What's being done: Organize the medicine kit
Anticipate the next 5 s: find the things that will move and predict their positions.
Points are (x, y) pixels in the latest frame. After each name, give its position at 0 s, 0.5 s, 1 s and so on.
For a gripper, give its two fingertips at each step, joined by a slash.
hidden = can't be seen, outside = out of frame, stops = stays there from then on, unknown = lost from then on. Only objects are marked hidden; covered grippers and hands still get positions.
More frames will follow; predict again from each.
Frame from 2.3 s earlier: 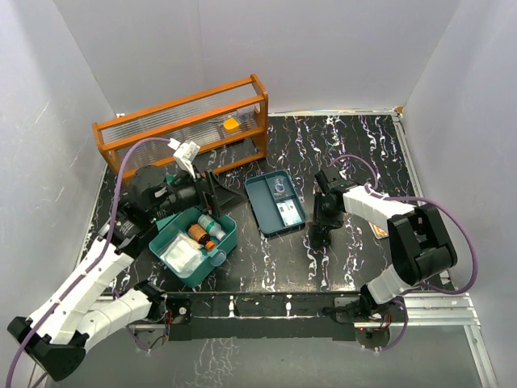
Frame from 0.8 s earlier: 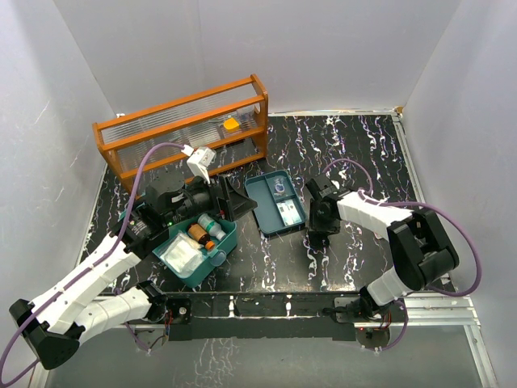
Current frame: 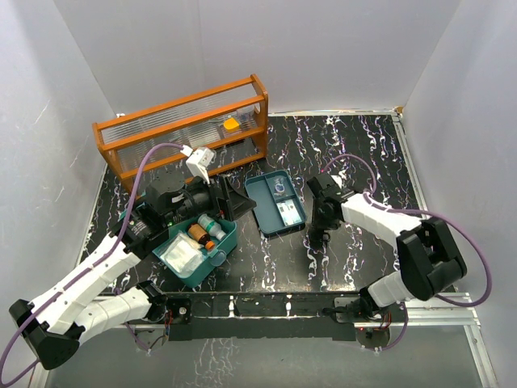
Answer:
black-handled scissors: (321, 230) (298, 215) (282, 211) (270, 214) (265, 215) (266, 214) (268, 213) (278, 213) (291, 220) (298, 221) (301, 221)
blue divided tray: (275, 203) (275, 203) (275, 203) (274, 204) (274, 204) (275, 204) (277, 202) (288, 203) (302, 210) (310, 212) (313, 211)
teal medicine box with hinged lid: (180, 233) (180, 233) (180, 233) (180, 233) (180, 233) (180, 233) (180, 233) (181, 233) (196, 238) (213, 238) (221, 232)
robot's left gripper: (238, 198)/(256, 202) (231, 198)/(249, 202) (193, 193)/(215, 192) (189, 196)/(213, 193) (180, 201)/(209, 198) (202, 227)/(229, 227) (214, 239)/(238, 242) (223, 243)/(245, 247) (250, 224)/(269, 222) (265, 209)/(284, 207) (262, 204)/(281, 204)
robot's right gripper: (317, 227)/(324, 228) (309, 209)/(316, 210) (273, 205)/(277, 204) (269, 206)/(276, 205) (273, 205)/(280, 204) (277, 209)/(282, 209) (279, 207)/(280, 207) (290, 208)/(291, 207) (304, 218)/(305, 218) (310, 218)/(312, 219) (312, 218)/(314, 218)

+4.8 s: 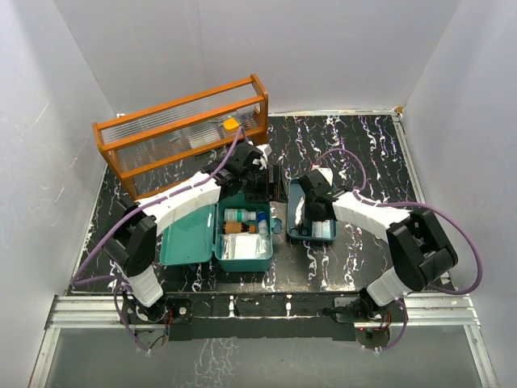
black-handled scissors: (300, 221) (305, 222) (303, 205) (281, 193) (254, 216) (238, 228) (231, 236) (232, 239) stops
blue divided tray: (312, 211) (317, 210) (315, 193) (292, 181) (265, 203) (249, 213) (243, 221) stops
robot's left gripper: (268, 202)/(287, 201) (229, 197)/(249, 201) (171, 204)/(197, 202) (163, 211)/(190, 207) (165, 215)/(192, 210) (156, 219)/(183, 213) (155, 221)/(182, 215) (155, 222)/(182, 216) (155, 222)/(183, 216) (163, 223)/(191, 219) (174, 218)/(200, 213)
robot's right gripper: (311, 217)/(313, 217) (316, 218)/(318, 218) (315, 200)/(317, 199) (290, 190)/(292, 190) (263, 213)/(265, 213) (242, 222)/(244, 222) (244, 231)/(246, 231) (244, 232)/(246, 232) (245, 233)/(247, 233) (238, 230)/(246, 229) (249, 205)/(261, 205)

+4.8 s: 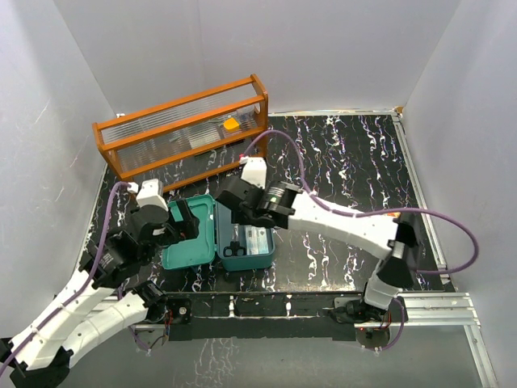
black-handled scissors: (234, 240) (234, 240) (234, 240) (234, 240) (234, 240) (236, 239) (240, 238) (244, 237) stops
blue divided tray: (245, 224) (245, 224) (245, 224) (245, 224) (245, 224) (246, 223) (249, 222) (253, 221) (256, 220) stops
teal medicine box with hinged lid: (221, 230) (221, 230) (221, 230) (221, 230) (221, 230) (222, 229) (224, 229) (227, 228) (230, 225) (231, 221) (234, 219)
robot's left gripper: (168, 224)/(198, 219) (182, 203)/(200, 200) (159, 213)/(178, 201) (158, 239)/(169, 229) (154, 242)/(171, 225) (164, 235)/(177, 221) (166, 236)/(177, 224) (170, 234)/(180, 224) (169, 228)/(179, 218) (177, 210)/(187, 202) (188, 207)/(197, 200)
robot's right gripper: (238, 214)/(248, 214) (275, 198)/(287, 201) (277, 196)/(289, 198) (277, 204)/(284, 205) (276, 206)/(283, 206) (277, 210)/(284, 211) (275, 210)/(288, 214) (269, 201)/(285, 206) (266, 204)/(283, 208) (268, 203)/(285, 208) (275, 203)/(290, 206)

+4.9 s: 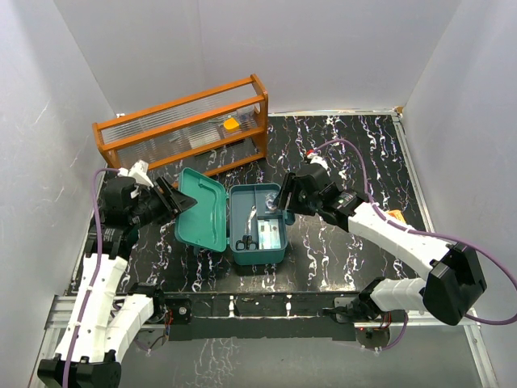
teal medicine box with hinged lid: (233, 219) (237, 218) (243, 218) (248, 219) (253, 221) stops
robot's left gripper: (186, 207)/(195, 200) (195, 203)/(207, 195) (206, 198)/(215, 189) (213, 198)/(218, 188) (222, 201)/(227, 191) (215, 206)/(224, 194) (217, 215)/(228, 202) (220, 219)/(230, 206) (219, 223)/(230, 210) (223, 223)/(234, 210) (227, 222)/(238, 210)
robot's right gripper: (275, 202)/(292, 206) (273, 207)/(284, 209) (272, 208)/(283, 210) (278, 200)/(290, 204) (293, 191)/(305, 195) (284, 192)/(298, 196) (275, 206)/(284, 207) (273, 205)/(287, 206) (279, 195)/(302, 203) (276, 202)/(294, 215) (273, 209)/(288, 221)

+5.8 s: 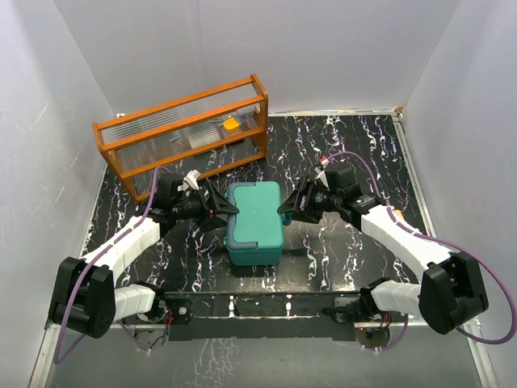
robot's right gripper: (279, 210)/(290, 216) (279, 210)/(286, 214) (278, 210)/(285, 213) (296, 203)/(303, 206) (294, 215)/(296, 215) (284, 221)/(285, 221) (288, 219)/(293, 219) (281, 203)/(302, 211) (275, 211)/(287, 217) stops

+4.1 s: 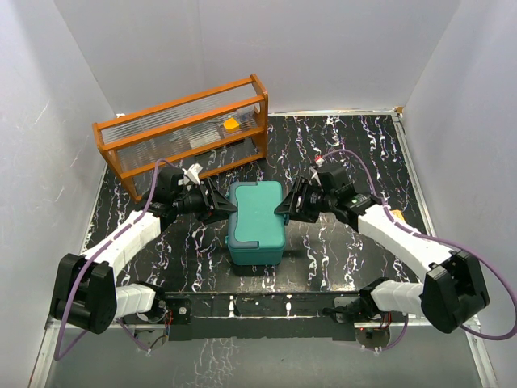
robot's left gripper: (229, 216)/(236, 209) (229, 216)/(236, 209) (229, 216)/(236, 209) (228, 217)/(237, 209) (228, 217)/(237, 209) (229, 217)/(237, 209) (229, 216)/(237, 209) (227, 215)/(236, 208) (225, 216)/(235, 209) (226, 215)/(235, 209) (201, 201)/(221, 192)
robot's right gripper: (275, 211)/(287, 216) (274, 211)/(286, 215) (276, 208)/(291, 212) (305, 203)/(310, 205) (293, 218)/(298, 219) (286, 222)/(290, 222) (282, 222)/(286, 222) (289, 217)/(294, 217) (290, 215)/(295, 215) (285, 223)/(288, 222) (305, 203)/(313, 204)

